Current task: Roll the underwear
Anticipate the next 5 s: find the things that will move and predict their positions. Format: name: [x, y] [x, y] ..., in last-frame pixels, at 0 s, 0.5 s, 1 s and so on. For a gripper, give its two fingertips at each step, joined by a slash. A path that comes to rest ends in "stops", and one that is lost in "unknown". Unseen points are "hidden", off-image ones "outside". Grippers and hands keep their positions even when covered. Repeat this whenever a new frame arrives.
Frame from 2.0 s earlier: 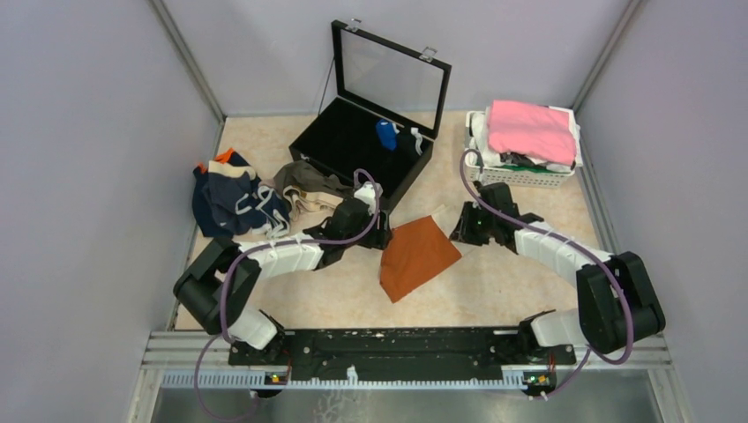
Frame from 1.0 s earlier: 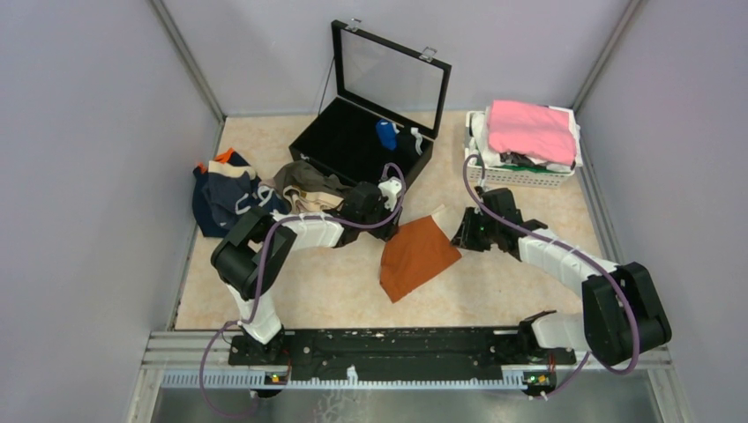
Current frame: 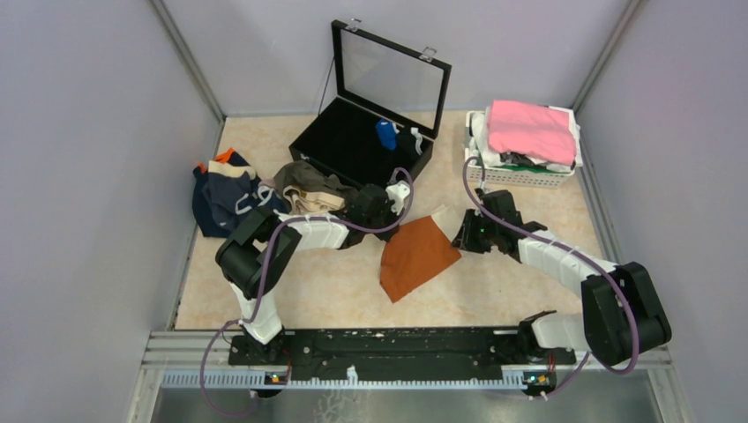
orange underwear with cream waistband: [423, 252] [427, 264] [434, 275] [438, 280] [438, 280] [437, 280] [436, 279] [427, 276] [423, 272] stops
robot's left gripper: [395, 228]/[398, 230] [401, 241]/[401, 241] [404, 274]/[404, 274] [407, 276]/[407, 276] [409, 275]/[409, 275] [409, 275]/[409, 275] [409, 275]/[409, 275] [388, 265]/[388, 265] [383, 259]/[386, 261] [366, 255]/[390, 263] [375, 252]/[398, 261]
robot's right gripper: [451, 245]/[455, 246] [452, 244]/[456, 245] [449, 237]/[454, 238] [410, 223]/[423, 223] [411, 232]/[424, 230] [411, 236]/[422, 233] [415, 232]/[415, 232] [420, 225]/[420, 225] [414, 215]/[414, 215] stops

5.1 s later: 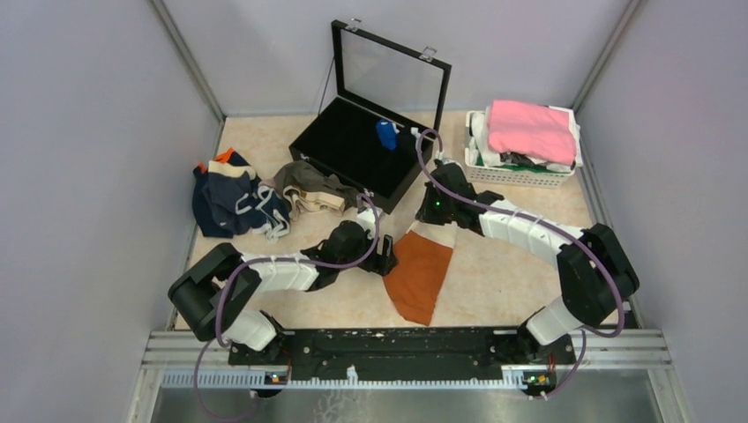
orange underwear with cream waistband: [422, 270] [422, 270] [422, 270] [419, 268] [408, 261] [400, 258] [403, 265] [405, 270] [406, 272] [408, 275] [412, 279]
robot's left gripper: [376, 251]/[397, 260] [381, 256]/[395, 264] [386, 257]/[393, 262] [391, 260]/[391, 260] [380, 237]/[380, 237] [378, 243]/[378, 243] [385, 256]/[385, 256] [392, 263]/[392, 263] [393, 265]/[393, 265] [402, 267]/[402, 267] [411, 276]/[411, 276]
robot's right gripper: [418, 216]/[418, 216] [419, 216]/[419, 216] [419, 216]/[419, 216] [419, 215]/[420, 216] [421, 210]/[421, 210] [413, 204]/[413, 204] [418, 218]/[419, 218] [426, 218]/[426, 218] [436, 230]/[436, 230] stops

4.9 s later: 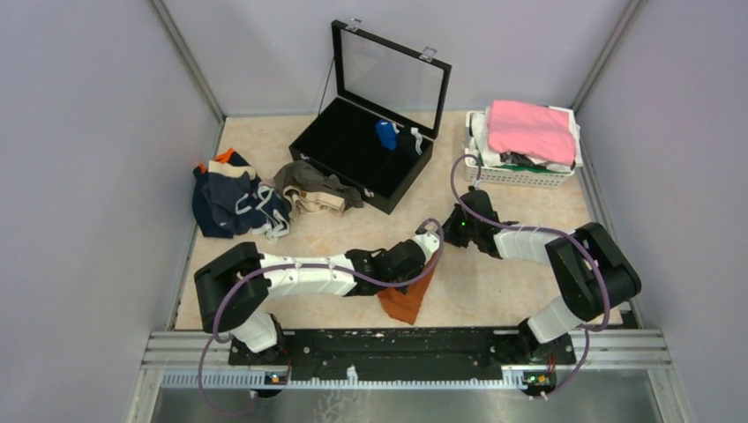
robot's left gripper: [409, 275]/[409, 275] [420, 279]/[420, 279] [430, 287]/[431, 289] [435, 294]/[443, 301] [426, 267]/[439, 278] [395, 262]/[410, 269] [394, 262]/[409, 269] [394, 265]/[408, 272] [388, 258]/[403, 264] [375, 253]/[391, 258] [374, 254]/[391, 258]
robot's right gripper: [436, 234]/[437, 234] [436, 234]/[436, 234] [436, 234]/[436, 234] [437, 230]/[442, 232] [446, 217]/[463, 223] [436, 245]/[451, 249] [433, 261]/[441, 263] [430, 270]/[438, 272] [414, 269]/[422, 272] [407, 263]/[416, 266] [408, 269]/[417, 273]

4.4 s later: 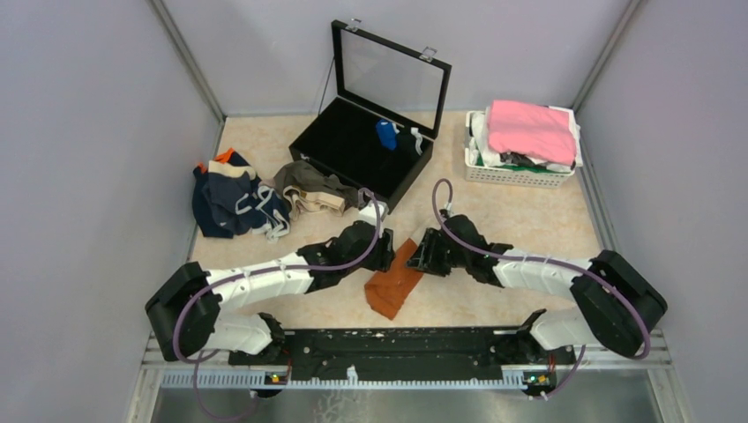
robot's left gripper: [378, 250]/[394, 255] [374, 254]/[391, 258] [375, 254]/[391, 259] [375, 254]/[391, 259] [375, 254]/[391, 259] [375, 254]/[391, 259] [375, 255]/[391, 259] [375, 256]/[391, 261] [375, 256]/[391, 261] [392, 261]/[398, 264] [396, 268]/[396, 268]
robot's right gripper: [406, 265]/[414, 268] [409, 266]/[416, 270] [405, 269]/[413, 273] [404, 267]/[411, 270] [403, 267]/[411, 271] [406, 268]/[408, 270] [407, 269]/[407, 269] [406, 262]/[406, 262] [417, 280]/[417, 280] [411, 276]/[416, 278] [425, 243]/[426, 243]

